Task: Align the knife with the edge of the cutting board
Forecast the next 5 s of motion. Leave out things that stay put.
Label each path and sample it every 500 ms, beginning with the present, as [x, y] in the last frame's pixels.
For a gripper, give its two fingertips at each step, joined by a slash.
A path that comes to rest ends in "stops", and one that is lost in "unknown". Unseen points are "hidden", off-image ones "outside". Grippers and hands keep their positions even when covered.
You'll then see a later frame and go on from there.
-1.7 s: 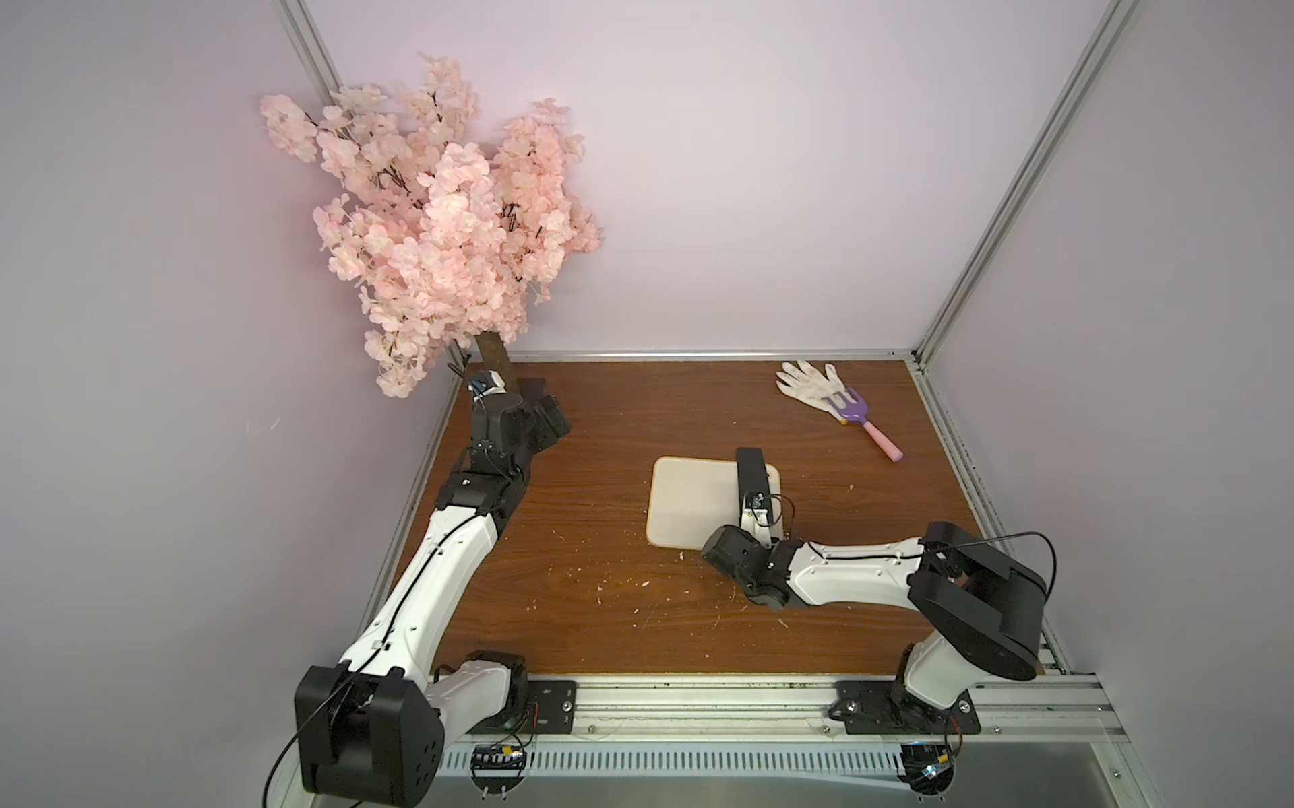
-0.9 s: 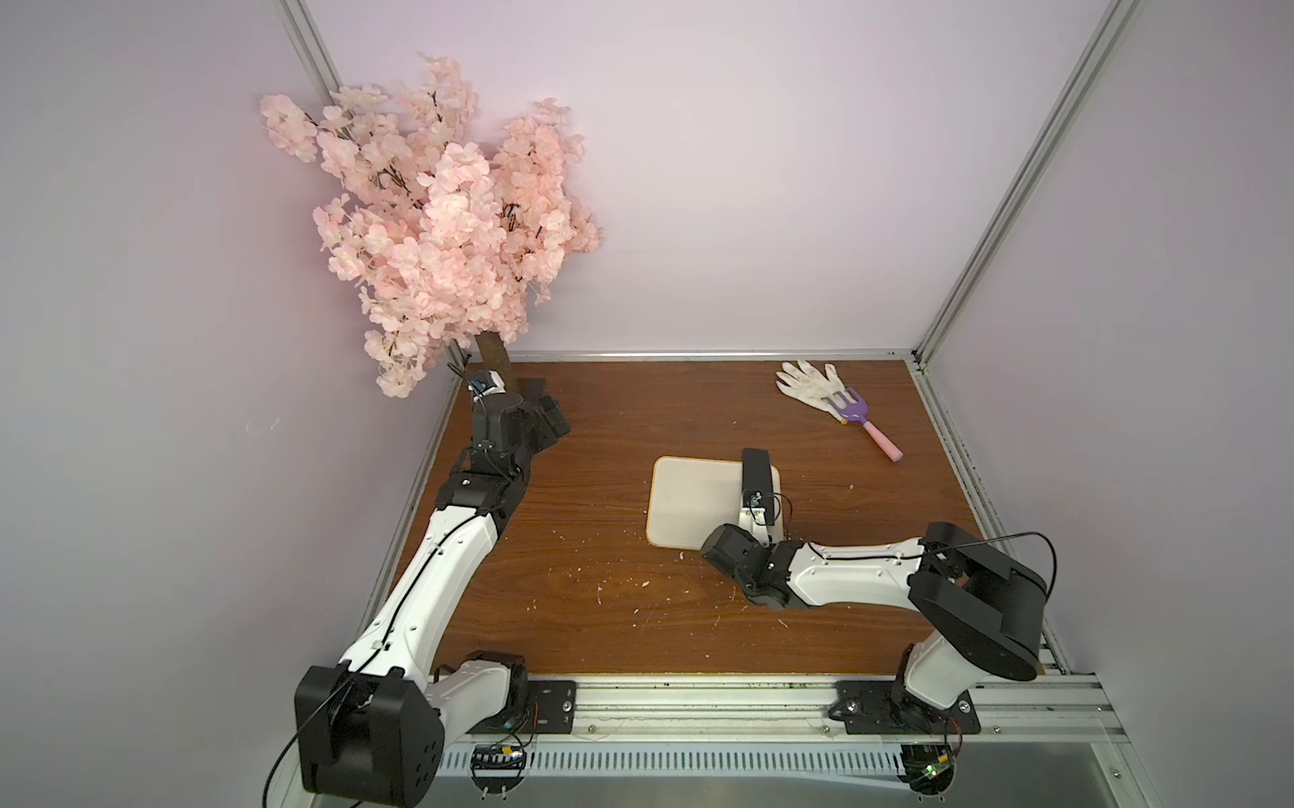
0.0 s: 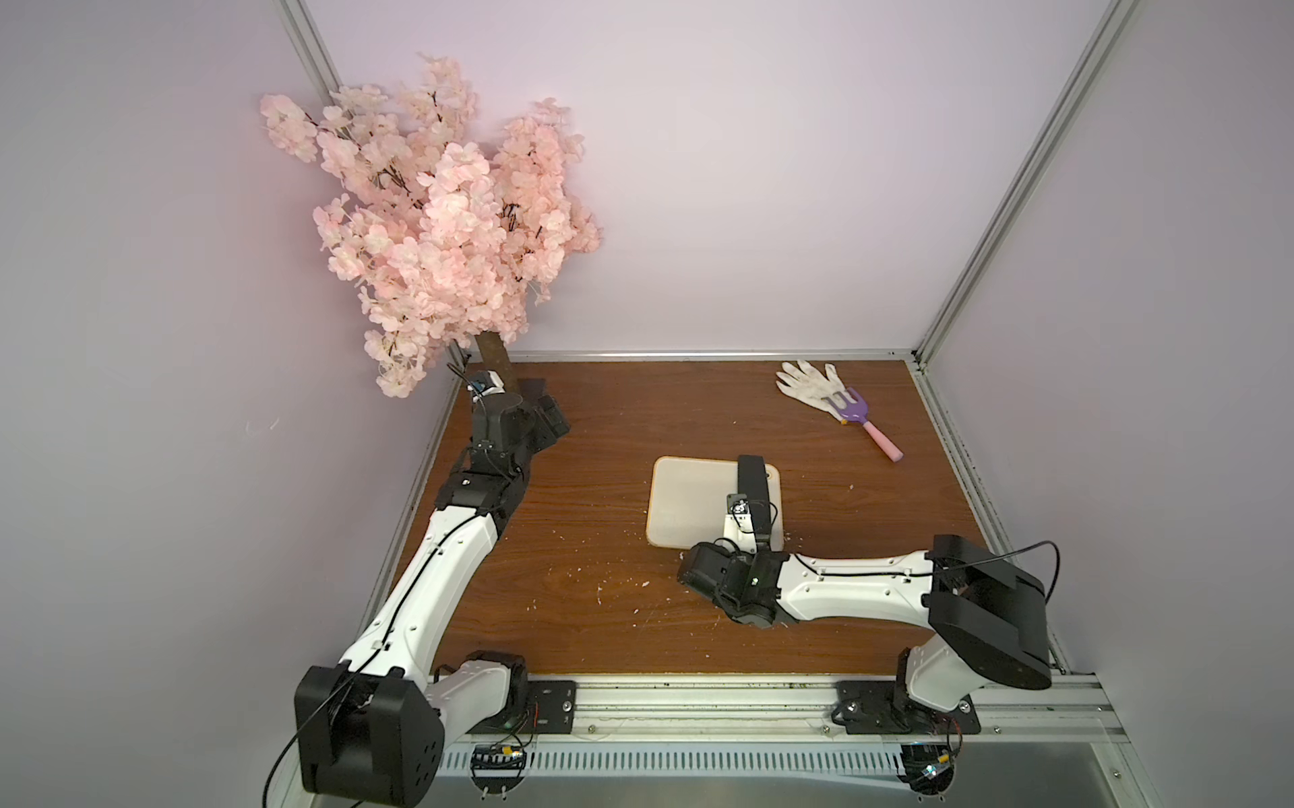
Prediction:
robot's right gripper: [738, 534]/[738, 534] [730, 542]/[752, 541] [733, 555]/[761, 554] [725, 556]/[753, 556] [732, 554]/[749, 554] [734, 559]/[751, 559] [737, 564]/[753, 564] stops

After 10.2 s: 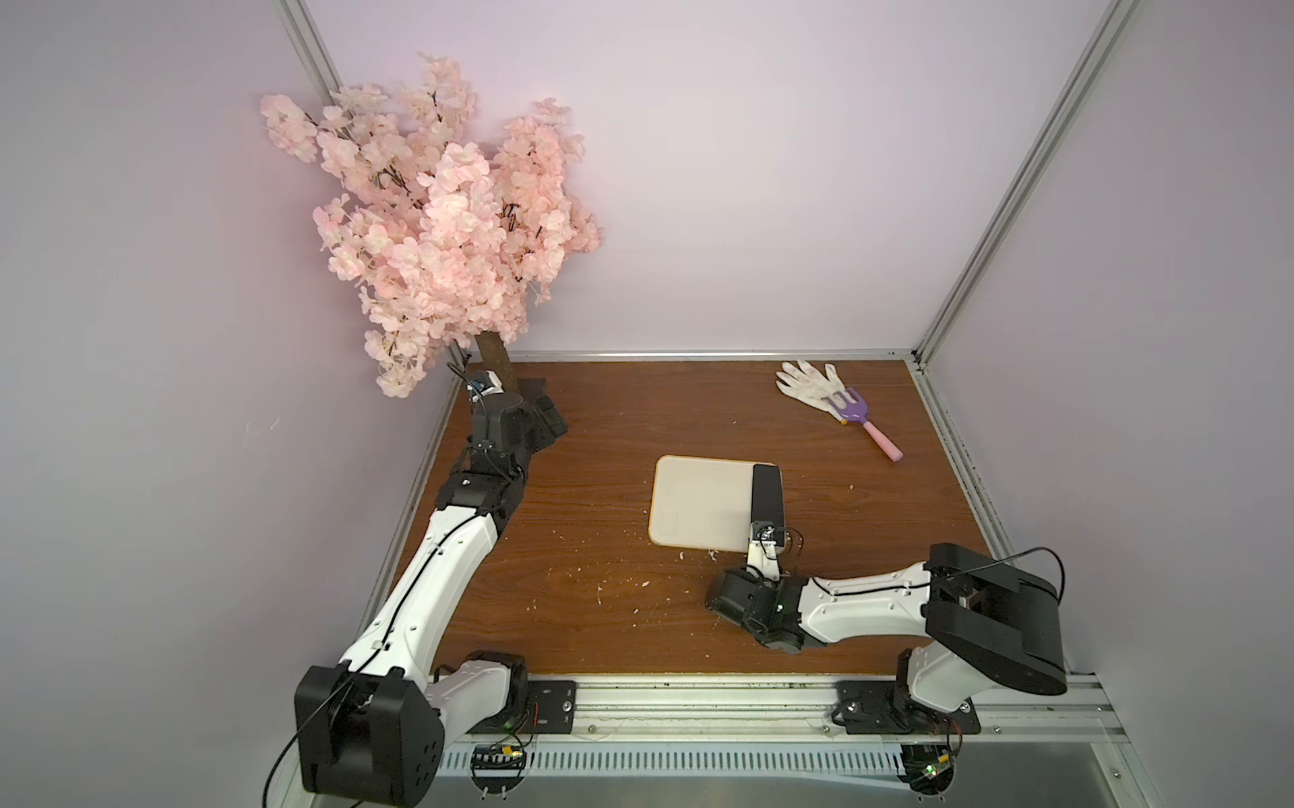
robot's left gripper: [500, 425]/[548, 401] [500, 425]/[548, 401] [500, 425]/[548, 401] [500, 425]/[548, 401] [503, 436]/[554, 416] [506, 461]/[557, 449] [511, 463]/[562, 458] stops
robot's right gripper: [746, 564]/[763, 564] [742, 563]/[768, 563] [730, 560]/[776, 560] [720, 550]/[771, 547] [759, 485]/[809, 487] [820, 452]/[871, 460] [852, 460]/[903, 472] [848, 467]/[899, 473] [842, 462]/[893, 464] stops

